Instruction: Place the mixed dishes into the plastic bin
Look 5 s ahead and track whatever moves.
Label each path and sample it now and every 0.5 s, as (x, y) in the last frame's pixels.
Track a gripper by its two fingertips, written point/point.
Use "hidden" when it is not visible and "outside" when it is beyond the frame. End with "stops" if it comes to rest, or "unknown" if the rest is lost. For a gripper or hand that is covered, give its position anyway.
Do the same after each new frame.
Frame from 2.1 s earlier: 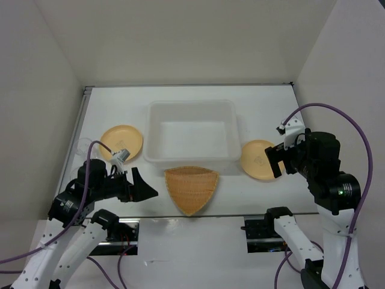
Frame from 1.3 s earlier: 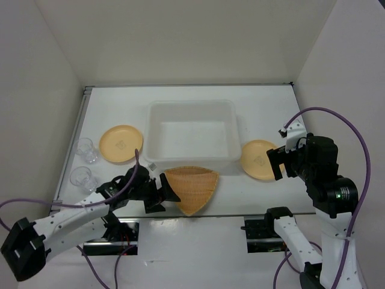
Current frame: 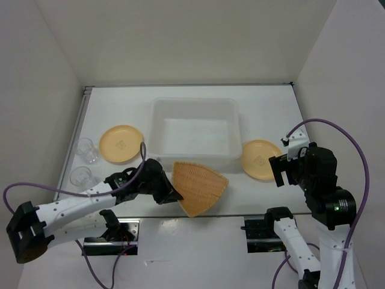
triangular wicker tray: (197, 187) (210, 132) (205, 123) (203, 123) (206, 130) stops
robot's left gripper: (182, 198)/(182, 198) (195, 147)/(195, 147) (200, 131)/(200, 131) (195, 136)/(195, 136) (198, 143)/(200, 141) (195, 147)/(205, 134) (177, 107)/(195, 99) (150, 117)/(170, 113) (141, 124)/(161, 122) (132, 133)/(152, 129) (129, 140)/(149, 133)
robot's right gripper: (277, 169)/(302, 160) (278, 170)/(303, 163) (282, 164)/(309, 157) (283, 163)/(310, 158) (284, 164)/(312, 159) (285, 166)/(312, 162) (289, 167)/(316, 166) (295, 151)/(319, 153) (287, 154)/(305, 157) (279, 163)/(294, 167) (275, 165)/(283, 168)

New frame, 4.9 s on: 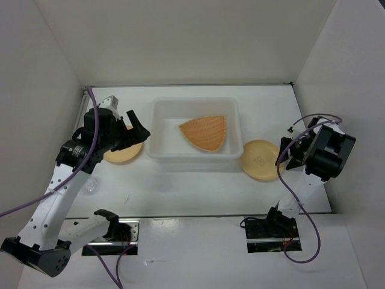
round orange plate: (262, 160) (259, 157) (276, 122) (261, 101) (214, 122) (209, 125) (206, 130) stops
robot's left gripper: (130, 140)/(149, 132) (126, 145)/(145, 137) (127, 144)/(146, 139) (125, 144)/(145, 138) (115, 147)/(135, 137) (110, 159)/(129, 146) (107, 152)/(127, 140) (117, 160)/(130, 146) (123, 159)/(133, 142) (123, 164)/(132, 146) (122, 164)/(129, 150)
robot's right gripper: (275, 165)/(286, 169) (276, 166)/(276, 166) (299, 129)/(299, 129) (282, 103)/(282, 103) (228, 115)/(228, 115) (224, 115)/(224, 115) (220, 120)/(228, 110) (250, 112)/(264, 100) (268, 120)/(285, 107) (270, 124)/(286, 111) (270, 129)/(285, 116)

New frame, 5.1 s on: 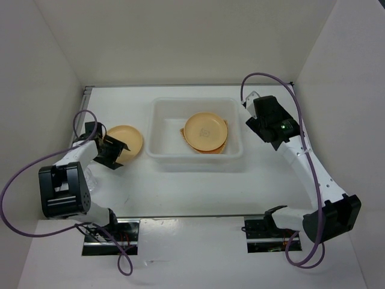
round orange plate: (121, 143) (125, 138) (131, 127) (144, 93) (206, 123) (205, 130) (201, 131) stops
robot's left gripper: (122, 165)/(129, 151) (126, 159)/(127, 156) (119, 143)/(119, 143) (132, 109)/(132, 109) (185, 127)/(185, 127) (187, 134)/(187, 134) (175, 119)/(194, 115) (102, 121)/(124, 112) (89, 161)/(109, 151) (83, 171)/(101, 159) (83, 174)/(96, 163)
robot's right gripper: (270, 131)/(285, 118) (270, 134)/(285, 121) (271, 140)/(287, 128) (282, 151)/(305, 144) (287, 150)/(311, 149) (287, 150)/(311, 149) (287, 150)/(311, 149) (286, 149)/(310, 148) (281, 149)/(304, 147) stops

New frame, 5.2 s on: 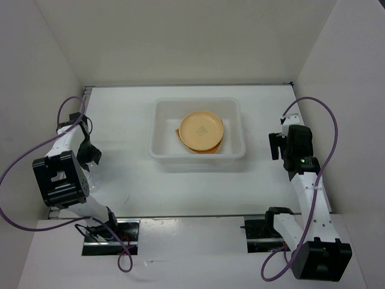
clear plastic cup: (86, 178) (88, 172) (119, 114) (155, 120) (170, 124) stops
clear plastic cup: hidden hidden (87, 154) (87, 154) (87, 154) (87, 154) (87, 154) hidden (87, 154) (88, 145) (118, 121)
robot's left gripper: (88, 171)/(96, 164) (95, 165)/(95, 165) (129, 105)/(129, 105) (171, 110)/(171, 110) (177, 121)/(177, 121) (174, 123)/(174, 123) (161, 112)/(180, 112) (81, 141)/(99, 130) (84, 152)/(101, 142) (94, 152)/(94, 152) (121, 96)/(121, 96)

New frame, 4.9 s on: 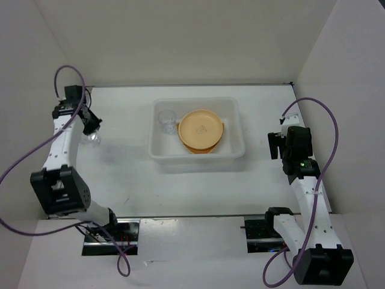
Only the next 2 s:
clear plastic cup: (89, 137) (156, 113) (166, 141) (165, 143) (165, 144)
robot's left gripper: (98, 129)/(98, 129) (173, 127)/(173, 127) (172, 148)/(172, 148) (162, 131)/(180, 134) (125, 109)/(148, 107)

